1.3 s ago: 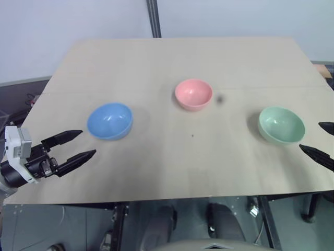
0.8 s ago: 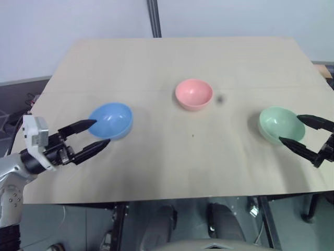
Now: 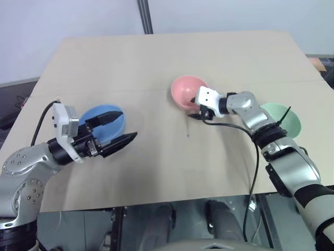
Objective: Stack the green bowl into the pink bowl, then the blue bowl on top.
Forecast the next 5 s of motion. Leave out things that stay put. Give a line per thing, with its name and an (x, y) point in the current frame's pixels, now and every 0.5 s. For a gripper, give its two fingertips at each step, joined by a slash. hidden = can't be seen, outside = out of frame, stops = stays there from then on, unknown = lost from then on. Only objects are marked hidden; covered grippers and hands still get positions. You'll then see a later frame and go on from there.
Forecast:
pink bowl: (189, 93) (189, 94) (184, 127) (188, 126) stops
green bowl: (278, 121) (276, 121) (273, 120) (276, 119) (272, 111) (229, 111) (186, 118) (187, 123) stops
blue bowl: (101, 124) (101, 124) (101, 124) (105, 122) (103, 123) (102, 123) (103, 123) (102, 123) (105, 116) (151, 107) (186, 104)
left gripper: (123, 112)/(138, 133) (120, 115)/(137, 134) (127, 116)/(141, 136) (145, 122)/(152, 147) (146, 122)/(154, 147) (138, 122)/(149, 142) (117, 122)/(134, 136) (106, 125)/(121, 136) (118, 123)/(123, 129) (156, 120)/(159, 125) (182, 121)/(185, 127)
right gripper: (190, 100)/(187, 116) (186, 109)/(184, 115) (189, 135)/(189, 152) (239, 101)/(226, 117) (245, 109)/(237, 116) (216, 120)/(212, 125) (184, 121)/(179, 137) (195, 109)/(189, 134) (209, 102)/(199, 125) (242, 116)/(229, 138) (269, 126)/(250, 150)

